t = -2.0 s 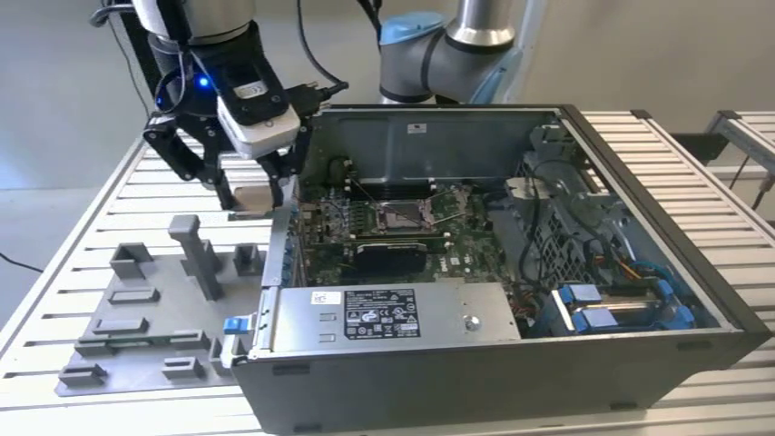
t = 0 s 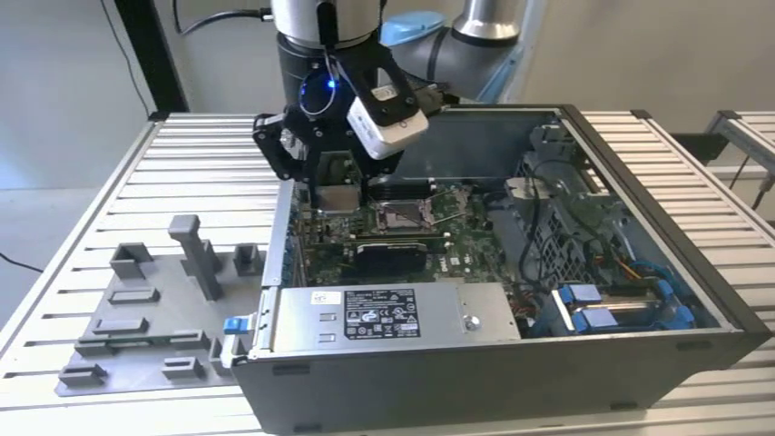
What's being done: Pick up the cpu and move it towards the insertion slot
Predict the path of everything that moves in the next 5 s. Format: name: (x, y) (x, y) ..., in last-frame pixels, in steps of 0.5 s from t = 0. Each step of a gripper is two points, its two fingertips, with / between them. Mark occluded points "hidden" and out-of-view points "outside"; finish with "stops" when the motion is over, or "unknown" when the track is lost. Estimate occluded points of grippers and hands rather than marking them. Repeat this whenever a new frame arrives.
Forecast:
square silver CPU: (338, 197) (360, 197) (384, 197) (406, 197) (418, 196) (423, 196) (424, 195) (424, 191) (421, 184) (419, 176) (416, 169)
gripper: (336, 204)/(335, 204) (357, 205)/(357, 205) (377, 205)/(377, 205) (398, 205)/(398, 205) (412, 205)/(412, 205) (418, 204)/(418, 204) (421, 203)/(421, 203) (420, 201)/(420, 201) (418, 192)/(418, 192) (416, 183)/(416, 183) (413, 177)/(413, 177)

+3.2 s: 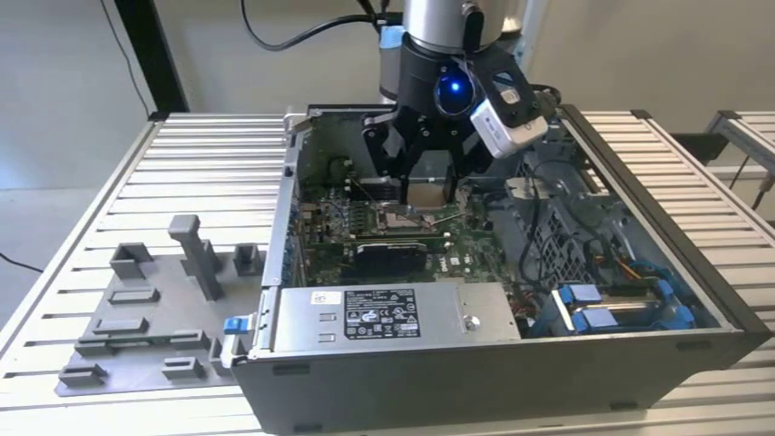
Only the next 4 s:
square silver CPU: (425, 195) (423, 188) (420, 181) (418, 174) (415, 166) (413, 160) (412, 156) (410, 152) (409, 149)
gripper: (421, 203)/(421, 203) (420, 198)/(420, 198) (417, 188)/(417, 188) (415, 180)/(415, 180) (412, 173)/(412, 173) (409, 166)/(409, 166) (407, 161)/(407, 161) (406, 158)/(406, 158) (405, 153)/(405, 153)

